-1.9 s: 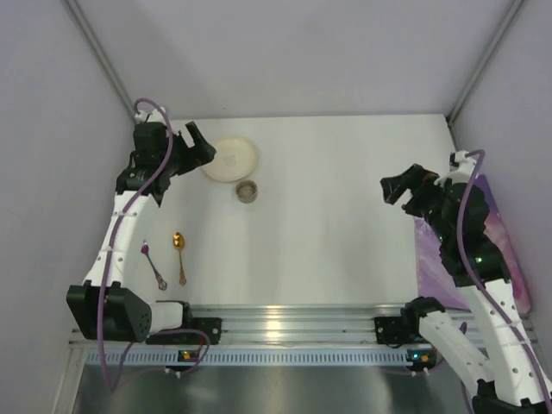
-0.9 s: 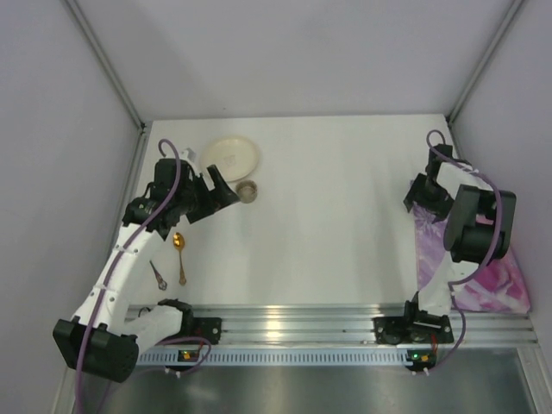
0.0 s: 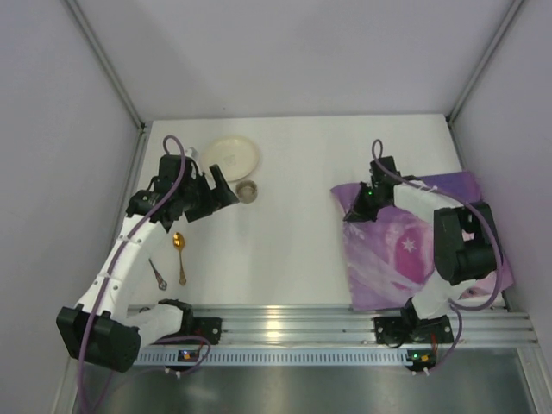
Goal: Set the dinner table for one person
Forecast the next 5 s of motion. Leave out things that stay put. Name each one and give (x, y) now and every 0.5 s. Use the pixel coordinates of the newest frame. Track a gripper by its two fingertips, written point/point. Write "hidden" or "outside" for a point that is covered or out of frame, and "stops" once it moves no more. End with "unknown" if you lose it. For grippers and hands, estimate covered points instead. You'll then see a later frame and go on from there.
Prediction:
purple Elsa placemat: (426, 238) (374, 231) (363, 229) (363, 229) (351, 233) (326, 241) (320, 242) stops
robot's left gripper: (212, 211)/(237, 200) (218, 211)/(244, 201) (263, 242)/(291, 243) (284, 247)/(296, 247) (276, 251)/(276, 251) (240, 257)/(243, 257) (224, 213)/(255, 206) (184, 226)/(212, 215) (206, 211)/(230, 199) (224, 197)/(246, 187) (235, 186)/(235, 186)
robot's right gripper: (347, 219)/(347, 219) (277, 188)/(289, 210) (327, 159)/(337, 178) (339, 182)/(352, 201) (339, 185)/(353, 203) (339, 186)/(353, 204) (330, 174)/(345, 190) (313, 174)/(335, 186) (310, 179)/(333, 189) (313, 185)/(337, 195) (321, 192)/(345, 202)

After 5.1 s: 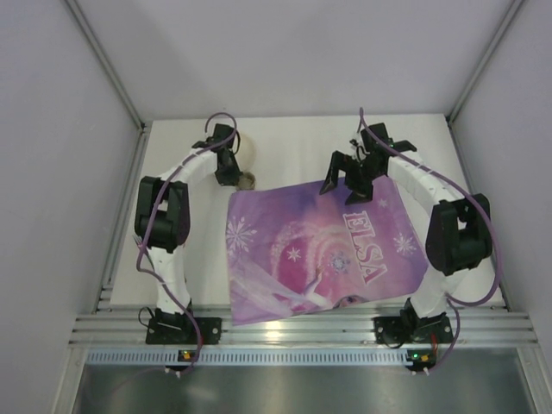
small beige cup: (245, 182) (237, 173) (294, 196) (316, 224) (315, 228) (315, 229) (344, 199) (363, 188) (376, 188) (380, 195) (380, 195)
robot's left gripper: (235, 184)/(235, 184) (227, 173)/(227, 173) (283, 189)/(283, 189) (306, 220)/(306, 220) (300, 221)/(312, 223) (292, 207)/(308, 208) (255, 230)/(270, 231) (249, 221)/(260, 220) (254, 204)/(265, 204) (247, 201)/(263, 201) (217, 185)/(237, 181)
robot's right gripper: (322, 193)/(346, 203) (327, 193)/(351, 204) (322, 186)/(345, 194) (329, 209)/(347, 212) (323, 223)/(338, 224) (324, 230)/(325, 230) (344, 200)/(344, 200) (377, 194)/(377, 194) (386, 192)/(387, 192) (391, 199)/(392, 199) (374, 192)/(400, 202)

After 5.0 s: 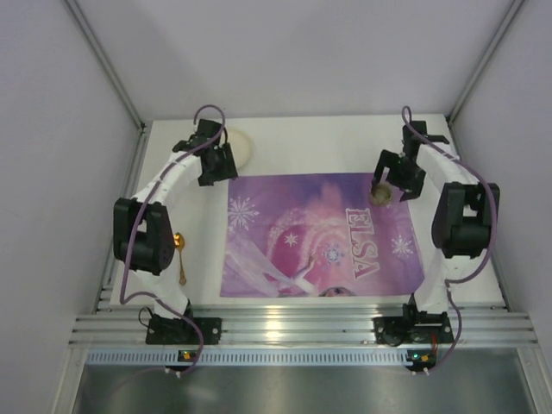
cream plate: (224, 151) (224, 151) (228, 148) (240, 148) (309, 192) (320, 239) stops
gold spoon: (180, 257) (180, 257) (180, 257) (180, 257) (180, 257) hidden (180, 257) (180, 257) (180, 257) (183, 256) (189, 250)
robot's left gripper: (213, 184)/(232, 178) (193, 180)/(207, 168) (209, 167)/(211, 165) (223, 165)/(223, 165) (289, 200)/(289, 200) (289, 233)/(293, 233) (205, 214)/(231, 202) (171, 253)/(192, 239) (181, 260)/(195, 252) (182, 258)/(192, 253) (187, 253)/(193, 250)
robot's right gripper: (373, 189)/(399, 199) (355, 180)/(383, 189) (355, 190)/(383, 198) (348, 185)/(376, 193) (347, 178)/(374, 186) (350, 188)/(377, 197) (351, 194)/(378, 202) (347, 197)/(374, 205) stops

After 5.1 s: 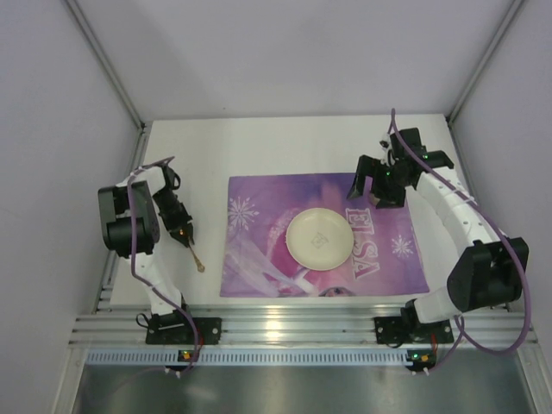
gold spoon: (191, 248) (191, 235) (220, 194) (313, 184) (363, 229) (367, 239) stops
robot's left gripper: (188, 245)/(192, 243) (190, 231)/(190, 231) (220, 189)/(220, 189) (317, 178)/(317, 178) (369, 228)/(369, 228) (362, 229)/(378, 227) (244, 210)/(261, 201) (162, 251)/(177, 236) (139, 254)/(152, 243) (141, 261)/(149, 254) (149, 257)/(149, 257)
robot's right gripper: (349, 197)/(377, 206) (350, 196)/(378, 205) (352, 192)/(380, 201) (374, 180)/(404, 193) (386, 188)/(419, 200) (386, 199)/(420, 209) (376, 199)/(410, 208) (353, 201)/(384, 207) stops

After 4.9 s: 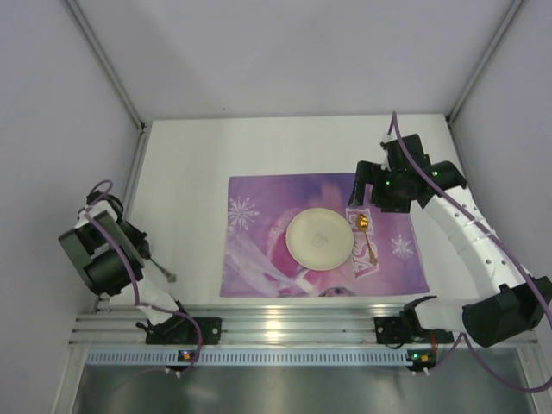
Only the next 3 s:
iridescent purple fork: (150, 259) (169, 236) (250, 206) (267, 231) (263, 235) stops
robot's left gripper: (148, 258)/(149, 256) (165, 226)/(165, 226) (250, 194)/(250, 194) (270, 224)/(270, 224) (244, 218)/(270, 218) (168, 211)/(199, 207) (184, 210)/(211, 208)
robot's right gripper: (350, 203)/(382, 209) (322, 190)/(344, 194) (296, 190)/(312, 195) (321, 197)/(340, 201) (328, 207)/(349, 209) (363, 197)/(389, 195) (366, 198)/(394, 199)

